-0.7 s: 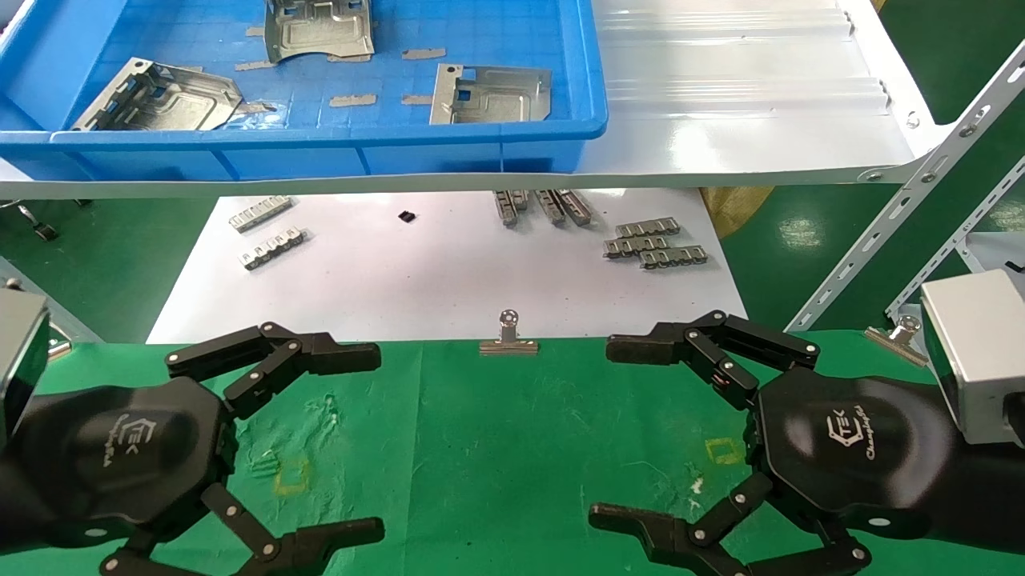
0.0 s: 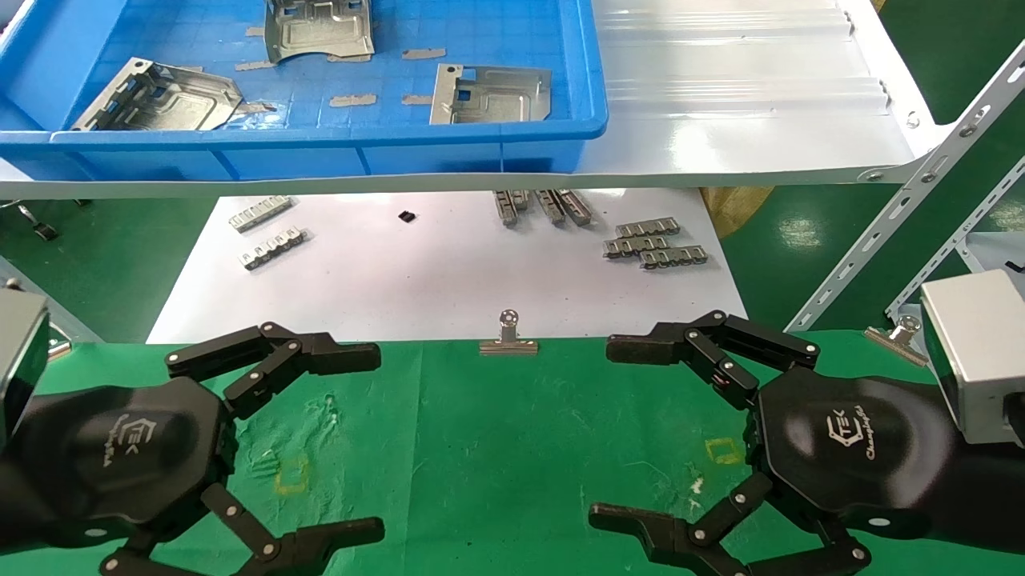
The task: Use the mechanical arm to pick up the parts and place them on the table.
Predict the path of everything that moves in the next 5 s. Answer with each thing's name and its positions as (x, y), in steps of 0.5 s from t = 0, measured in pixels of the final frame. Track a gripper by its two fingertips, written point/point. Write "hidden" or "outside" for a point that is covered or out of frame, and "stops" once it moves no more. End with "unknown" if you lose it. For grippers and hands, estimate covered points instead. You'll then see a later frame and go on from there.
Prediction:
robot's left gripper: (362, 522)/(361, 379) (362, 522)/(361, 379) (362, 522)/(361, 379) (362, 522)/(361, 379) (362, 522)/(361, 379) (370, 459)/(364, 323) (389, 82)/(347, 9) (320, 0)/outside (296, 13)/outside (288, 11)/outside (281, 16)/(267, 11)
robot's right gripper: (598, 519)/(606, 352) (598, 519)/(606, 352) (596, 517)/(605, 353) (586, 498)/(595, 364) (573, 459)/(578, 392) (570, 432)/(571, 415) (570, 428)/(571, 419) (570, 428)/(571, 419) (570, 430)/(571, 417) (571, 451)/(576, 398) (582, 490)/(591, 369)

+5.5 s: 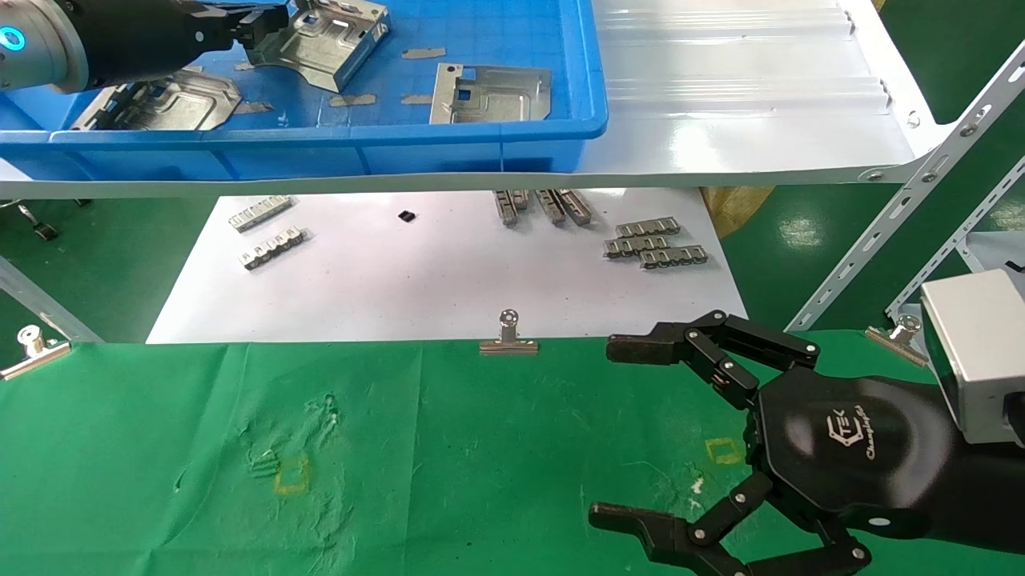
stamped metal bracket: (320, 38) (385, 78) (435, 173) (357, 383) (265, 490) (284, 477) stops
robot's left gripper: (286, 1)/outside outside (405, 98)/(403, 94) (336, 363)/(336, 358) (282, 429)/(283, 425) (290, 428)/(291, 422) (313, 412)/(314, 389) (323, 425)/(324, 369) (355, 436)/(351, 356) (374, 443)/(366, 350) (374, 467)/(367, 355)

